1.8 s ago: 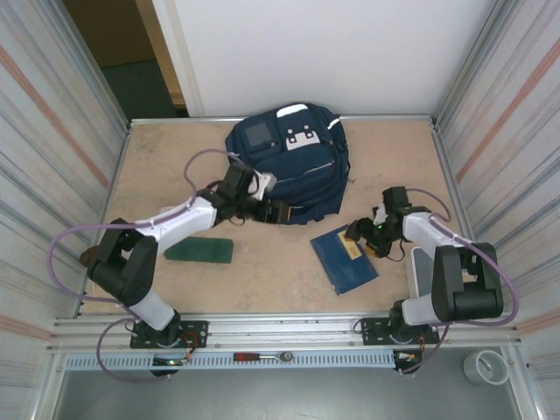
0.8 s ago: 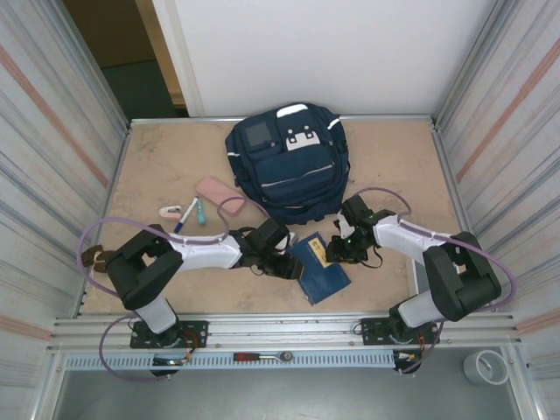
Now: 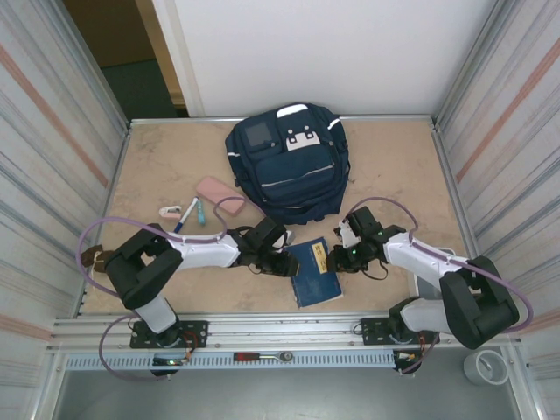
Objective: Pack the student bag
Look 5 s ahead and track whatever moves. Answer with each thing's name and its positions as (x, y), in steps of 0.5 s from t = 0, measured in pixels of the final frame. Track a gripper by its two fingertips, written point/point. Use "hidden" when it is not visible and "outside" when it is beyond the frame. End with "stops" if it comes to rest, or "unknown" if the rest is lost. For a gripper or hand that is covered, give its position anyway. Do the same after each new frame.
blue book with yellow label: (313, 272) (310, 259) (296, 203) (297, 180) (302, 159) (331, 150) (369, 157) (368, 167) (361, 179) (332, 171) hidden
robot's left gripper: (287, 271)/(296, 273) (274, 253)/(290, 254) (271, 211)/(283, 212) (288, 194)/(289, 194) (291, 168)/(291, 169) (286, 159)/(297, 161) (301, 173)/(316, 191) (295, 177)/(303, 189) (298, 168)/(298, 169) (291, 137)/(291, 137) (293, 135)/(294, 135)
robot's right gripper: (328, 269)/(333, 270) (323, 256)/(324, 256) (315, 205)/(315, 205) (319, 189)/(322, 190) (313, 169)/(318, 171) (350, 154)/(351, 155) (376, 165)/(377, 167) (377, 172)/(378, 174) (368, 185)/(369, 186) (338, 178)/(339, 179) (305, 153)/(306, 155)

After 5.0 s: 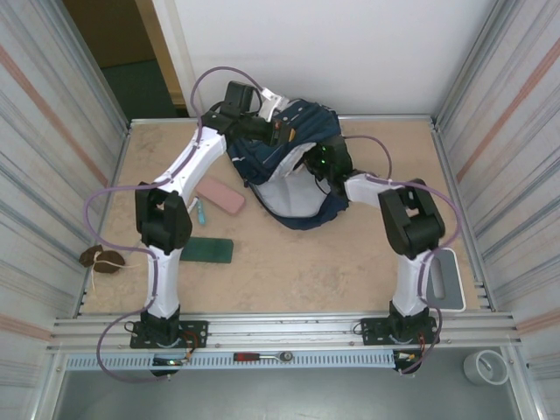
navy blue backpack: (288, 163) (290, 164) (293, 165) (297, 162) (302, 160) (306, 157) (316, 153) stops
robot's left gripper: (293, 134)/(294, 135) (292, 131)/(293, 131) (304, 151)/(305, 151) (325, 158)/(326, 159) (280, 151)/(294, 163) (256, 172)/(261, 192) (271, 180)/(270, 197) (273, 189)/(272, 196) (276, 193)/(276, 193) stops
robot's right gripper: (304, 152)/(305, 154) (316, 166)/(324, 175) (344, 185)/(357, 195) (369, 174)/(370, 174) (377, 163)/(388, 172) (339, 198)/(348, 203) (361, 184)/(367, 188) (364, 182)/(374, 188) (338, 195)/(351, 197) (306, 213)/(319, 208) (301, 209)/(312, 205)

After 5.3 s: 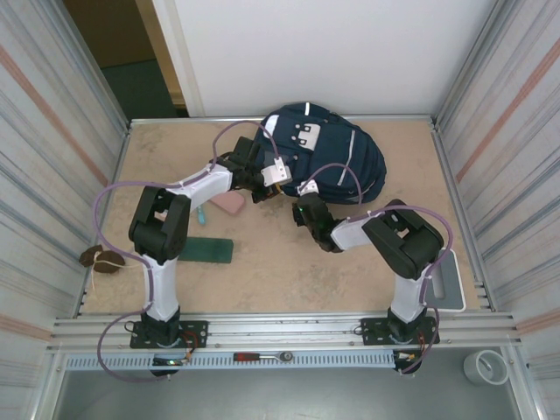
navy blue backpack: (318, 155) (318, 155) (316, 156) (312, 157) (309, 159) (307, 160) (303, 161) (298, 162) (296, 162) (294, 162) (291, 161)
robot's left gripper: (280, 192)/(281, 192) (279, 191)/(279, 191) (274, 189)/(274, 189) (267, 187)/(268, 190) (298, 191)/(298, 210) (305, 200)/(304, 214) (293, 201)/(293, 201) (284, 186)/(285, 202) (304, 201)/(304, 211) (298, 203)/(298, 204) (293, 199)/(293, 200)
robot's right gripper: (300, 202)/(308, 200) (306, 200)/(307, 200) (328, 209)/(328, 208) (332, 215)/(333, 215) (321, 215)/(322, 215) (319, 214)/(320, 214) (334, 213)/(334, 213) (325, 214)/(325, 214) (313, 212)/(314, 212) (322, 209)/(323, 209) (322, 206)/(322, 206)

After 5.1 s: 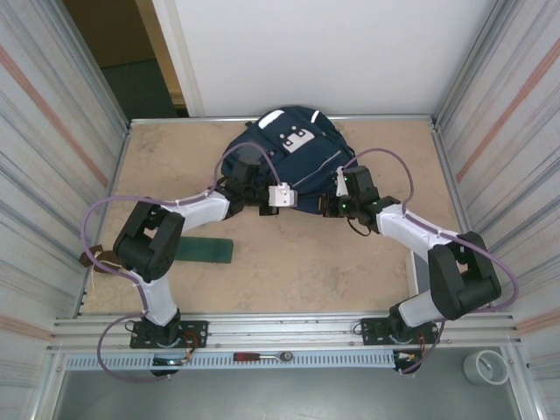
navy blue backpack: (291, 161) (284, 161) (282, 162) (280, 163) (277, 163) (275, 163) (274, 164) (272, 166) (272, 168) (274, 170) (277, 173)
robot's left gripper: (293, 199)/(293, 199) (282, 195)/(282, 200) (294, 191)/(294, 211) (291, 204)/(291, 204) (275, 192)/(276, 199) (294, 193)/(294, 209) (289, 197)/(289, 198) (269, 193)/(270, 200) (289, 193)/(290, 207) (284, 197)/(285, 198) (278, 199)/(278, 200)
robot's right gripper: (325, 204)/(325, 204) (321, 209)/(321, 209) (304, 210)/(305, 210) (309, 208)/(310, 208) (316, 203)/(316, 203) (303, 202)/(304, 202) (311, 201)/(311, 201) (309, 200)/(309, 200) (295, 200)/(296, 200) (304, 198)/(304, 198) (328, 189)/(328, 189)

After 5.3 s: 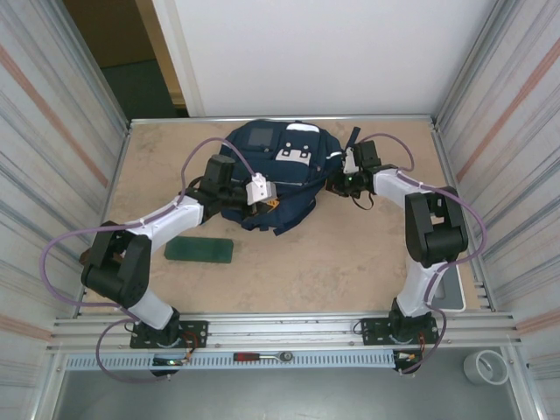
navy blue backpack: (278, 174) (278, 174) (278, 174) (294, 174) (315, 174) stops
robot's left gripper: (278, 202)/(278, 203) (279, 203)/(279, 204) (281, 206)/(281, 207) (283, 207)/(283, 207) (257, 168)/(263, 182) (268, 170)/(284, 182) (306, 200)/(319, 208) (315, 196)/(324, 201) (316, 199)/(318, 201) (315, 199)/(316, 200) (307, 199)/(308, 199)
robot's right gripper: (329, 187)/(331, 188) (341, 172)/(350, 177) (334, 154)/(344, 164) (360, 178)/(360, 178) (336, 218)/(343, 221) (340, 202)/(351, 205) (350, 207)/(357, 211) stops

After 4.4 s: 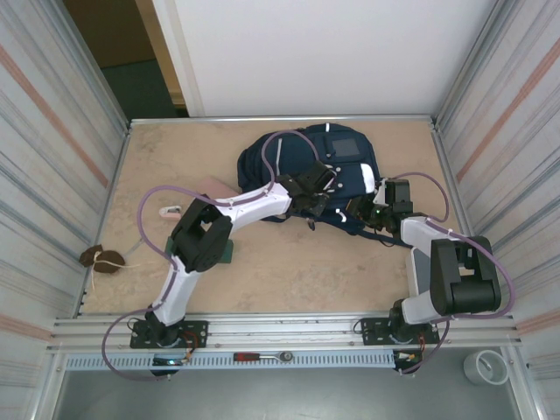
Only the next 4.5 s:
robot's left gripper: (316, 200)/(317, 201) (308, 198)/(309, 198) (291, 195)/(292, 196) (292, 194)/(293, 194) (295, 194)/(296, 194) (301, 193)/(301, 193) (294, 182)/(295, 183) (278, 173)/(278, 173) (279, 175)/(280, 175) (281, 169)/(282, 169)
robot's right gripper: (350, 208)/(356, 212) (350, 209)/(356, 214) (351, 210)/(358, 215) (348, 204)/(358, 210) (331, 216)/(344, 228) (339, 213)/(342, 217) (346, 209)/(347, 209) (347, 202)/(347, 202) (337, 211)/(344, 215) (327, 199)/(339, 199)

